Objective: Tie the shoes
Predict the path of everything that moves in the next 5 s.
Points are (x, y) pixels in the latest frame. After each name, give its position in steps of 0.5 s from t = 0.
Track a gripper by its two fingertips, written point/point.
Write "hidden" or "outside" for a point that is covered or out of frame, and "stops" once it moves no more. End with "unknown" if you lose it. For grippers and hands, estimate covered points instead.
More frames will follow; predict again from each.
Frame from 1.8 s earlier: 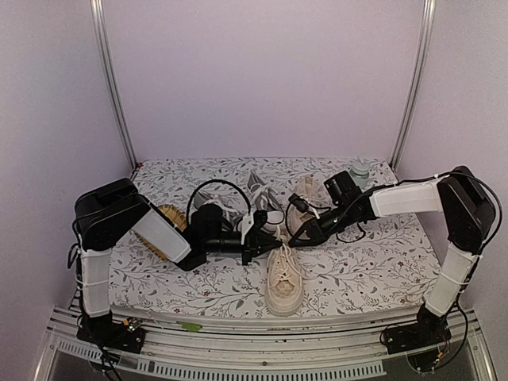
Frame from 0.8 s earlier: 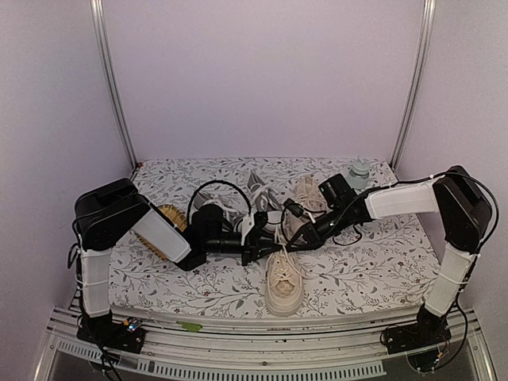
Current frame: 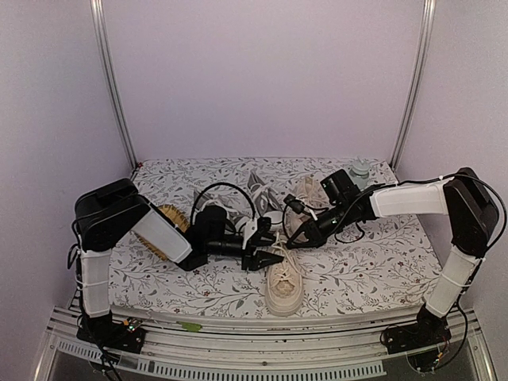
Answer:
robot's left gripper: (281, 243)/(282, 260) (283, 241)/(284, 257) (284, 241)/(285, 250) (283, 242)/(283, 242) (283, 242)/(284, 242) (284, 242)/(284, 242) (285, 241)/(285, 242) (280, 240)/(282, 252) (282, 229)/(284, 241) (273, 238)/(273, 238) (262, 248)/(262, 248)
robot's right gripper: (287, 247)/(287, 247) (287, 245)/(287, 245) (288, 244)/(288, 244) (289, 242)/(290, 239) (291, 239)/(292, 239) (285, 246)/(285, 245) (283, 249)/(283, 248) (284, 247)/(284, 247) (286, 248)/(286, 248) (291, 246)/(291, 246) (302, 256)/(302, 256)

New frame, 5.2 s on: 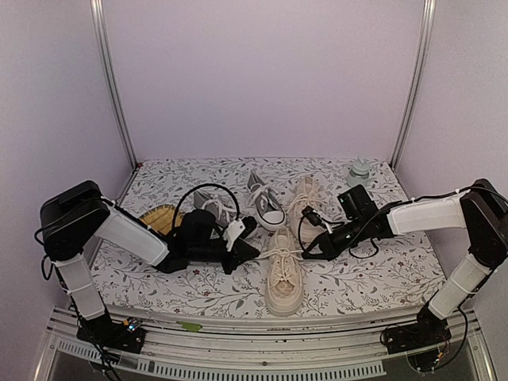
robot's left gripper: (258, 253)/(258, 253) (254, 262)/(254, 262) (254, 268)/(254, 268) (254, 256)/(257, 269) (265, 256)/(265, 257) (256, 270)/(256, 270) (256, 285)/(256, 286) (257, 285)/(257, 285) (256, 283)/(257, 289) (252, 258)/(256, 273) (258, 259)/(259, 262)
robot's right gripper: (303, 256)/(303, 256) (308, 262)/(308, 262) (307, 262)/(307, 262) (303, 257)/(303, 257) (303, 258)/(304, 258) (300, 252)/(306, 247) (290, 237)/(299, 236) (286, 247)/(291, 248) (290, 248)/(290, 248) stops

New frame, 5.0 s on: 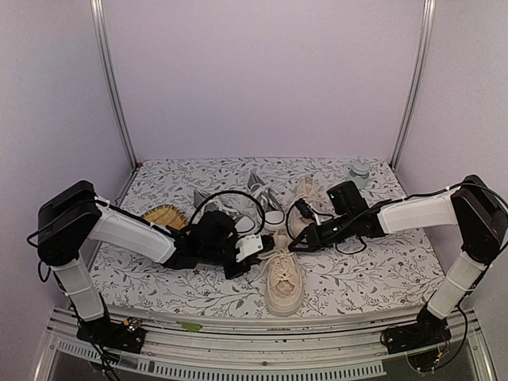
cream lace-up sneaker: (283, 275) (283, 275) (283, 275) (283, 275) (283, 275) (283, 275) (283, 275) (283, 275) (284, 275) (284, 275) (321, 237)
robot's left gripper: (259, 260)/(259, 261) (255, 258)/(255, 258) (253, 259)/(253, 259) (253, 259)/(253, 259) (256, 265)/(256, 265) (258, 269)/(258, 269) (245, 258)/(254, 285) (235, 215)/(251, 243) (233, 207)/(250, 232) (208, 189)/(232, 206) (208, 186)/(231, 204)
robot's right gripper: (290, 249)/(290, 249) (290, 259)/(290, 259) (298, 266)/(298, 266) (302, 270)/(302, 270) (307, 273)/(307, 273) (307, 274)/(307, 274) (297, 242)/(310, 236) (292, 227)/(307, 221) (297, 220)/(311, 216) (278, 238)/(286, 237) (310, 208)/(311, 208)

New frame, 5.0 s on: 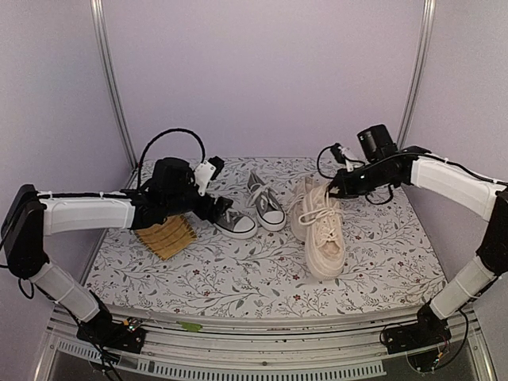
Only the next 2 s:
cream lace-up sneaker: (324, 233) (352, 219) (338, 212) stops
robot's left gripper: (208, 185)/(231, 202) (195, 182)/(219, 197) (189, 184)/(213, 198) (139, 184)/(167, 186) (122, 188)/(149, 184)
robot's right gripper: (326, 193)/(327, 193) (356, 185)/(357, 185) (339, 177)/(348, 179) (377, 156)/(399, 156) (391, 190)/(415, 198)

